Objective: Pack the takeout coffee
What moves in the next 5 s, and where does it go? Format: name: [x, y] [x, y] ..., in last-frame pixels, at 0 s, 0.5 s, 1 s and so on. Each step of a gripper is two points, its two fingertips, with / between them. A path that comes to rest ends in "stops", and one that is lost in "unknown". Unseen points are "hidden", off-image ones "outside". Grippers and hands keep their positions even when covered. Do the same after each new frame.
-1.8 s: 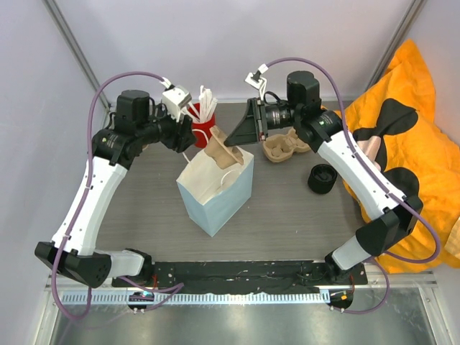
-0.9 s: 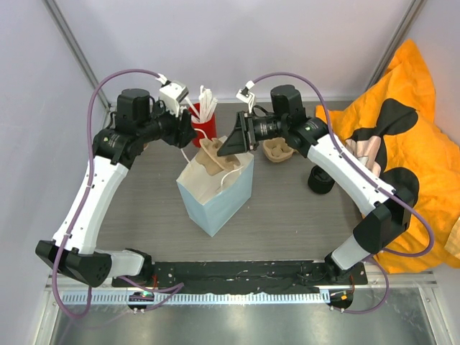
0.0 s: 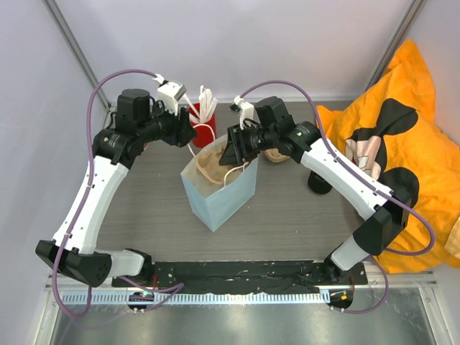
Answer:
brown pulp cup carrier: [219, 165] [218, 168] [217, 172] [219, 170] [220, 170] [220, 171] [220, 172] [220, 172] [220, 172] [220, 172] [222, 179]
robot's left gripper: [187, 128]/[197, 133] [191, 133]/[196, 136] [192, 135]/[198, 139] [193, 133]/[202, 138] [195, 128]/[205, 133] [203, 130]/[206, 132] stops

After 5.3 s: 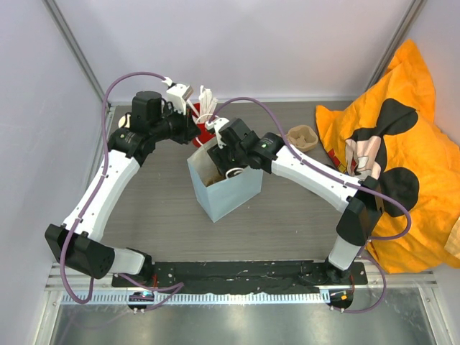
light blue paper bag: [224, 178] [224, 178] [224, 178] [225, 178] [225, 177] [224, 177] [205, 172] [175, 172] [141, 176] [115, 178] [103, 181]
brown pulp cup carrier: [224, 187] [225, 188] [225, 190] hidden hidden hidden hidden [192, 179] hidden hidden hidden
robot's left gripper: [200, 131]/[201, 131] [200, 131]/[201, 131] [200, 131]/[201, 131] [200, 131]/[201, 131] [201, 131]/[201, 131] [200, 131]/[201, 131] [185, 131]/[186, 131] [143, 137]/[144, 137] [94, 149]/[95, 149] [71, 150]/[72, 150] [54, 154]/[55, 154]
robot's right gripper: [221, 172]/[234, 162] [219, 174]/[235, 161] [215, 173]/[234, 157] [211, 172]/[226, 151] [220, 158]/[234, 132] [254, 128]/[277, 107] [263, 128]/[287, 108] [262, 128]/[285, 109] [257, 130]/[280, 112] stops

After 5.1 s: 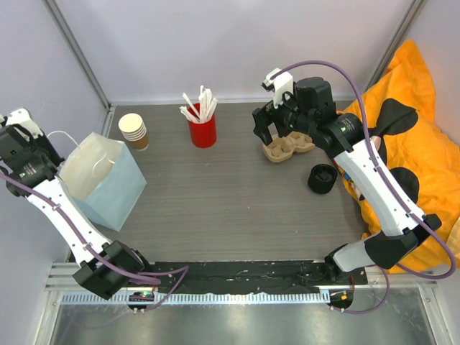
robot's left gripper: [51, 155]/[52, 154] [37, 154]/[68, 141] [62, 76]/[98, 81] [147, 91]/[171, 102] [137, 114]/[157, 124] [132, 120]/[147, 126] [135, 125]/[146, 129] [132, 129]/[140, 132] [135, 129]/[139, 130] stops
robot's right gripper: [255, 131]/[278, 112] [255, 131]/[278, 113] [262, 124]/[286, 109] [272, 126]/[297, 113] [270, 127]/[294, 115] [269, 132]/[292, 119] [268, 134]/[290, 121] stops

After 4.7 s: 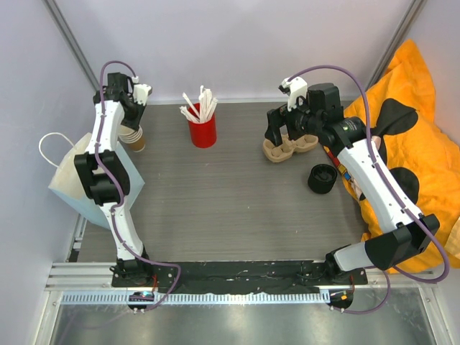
brown paper cup: [129, 128] [128, 125] [127, 121] [127, 114] [139, 101] [190, 119] [216, 162] [230, 186] [241, 196] hidden [241, 196]
robot's left gripper: [136, 129]/[137, 129] [135, 128]/[135, 128] [136, 124]/[136, 124] [133, 115]/[133, 115] [145, 98]/[145, 98] [194, 118]/[194, 118] [217, 169]/[217, 170] [232, 192]/[232, 192] [243, 201]/[244, 203] [241, 189]/[248, 210] [216, 149]/[232, 172]
robot's right gripper: [267, 135]/[289, 122] [267, 135]/[289, 122] [266, 135]/[289, 122] [266, 135]/[289, 122] [267, 135]/[289, 122] [278, 126]/[302, 115] [304, 120]/[331, 113] [312, 137]/[339, 130] [317, 146]/[345, 139] [317, 172]/[340, 158] [315, 190]/[331, 175]

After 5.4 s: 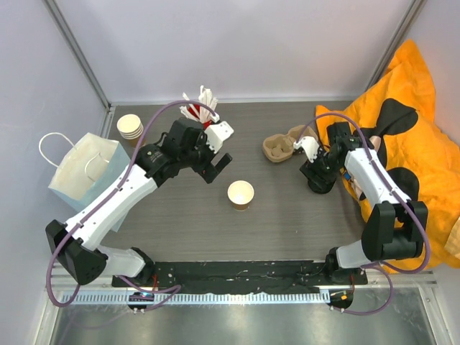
black cup lid: [323, 175] [323, 175] [323, 176] [324, 173] [324, 170] [314, 161] [293, 145] [281, 144] [275, 156] [272, 161] [271, 163]
robot's left gripper: [202, 149]/[220, 170] [199, 150]/[218, 170] [199, 149]/[218, 169] [199, 149]/[218, 169] [200, 150]/[218, 169] [201, 139]/[219, 161] [214, 132]/[219, 162] [240, 140]/[233, 166] [263, 148]/[253, 169] [272, 159]/[260, 177] [273, 165]/[266, 176]
robot's right gripper: [314, 188]/[323, 176] [318, 187]/[324, 179] [319, 183]/[321, 181] [319, 183]/[321, 181] [320, 183]/[320, 182] [318, 166]/[318, 165] [294, 149]/[294, 149] [278, 152]/[278, 151] [272, 166]/[273, 164] [271, 171]/[271, 170] [272, 172]/[272, 171]

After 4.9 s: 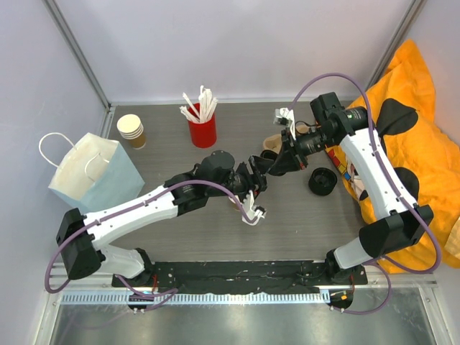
black cup lid: [271, 162] [271, 165] [271, 165] hidden [234, 143] [255, 156] [259, 155] [259, 156] [258, 157] [257, 157] [258, 161]
robot's left gripper: [273, 164]/[265, 177] [273, 166]/[268, 173] [273, 164]/[270, 168] [243, 164]/[244, 171] [229, 142]/[233, 145] [253, 155]/[256, 154] [257, 151]/[259, 149] [257, 152]/[259, 150] [256, 152]/[258, 151] [256, 153]/[258, 152] [247, 147]/[256, 140]
robot's right gripper: [271, 172]/[271, 170] [272, 174]/[272, 172] [274, 180]/[275, 167] [293, 152]/[311, 125] [286, 167]/[301, 144] [265, 169]/[273, 145] [260, 174]/[264, 154] [261, 169]/[264, 154] [258, 169]/[260, 161] [258, 165]/[259, 162] [259, 169]/[259, 167]

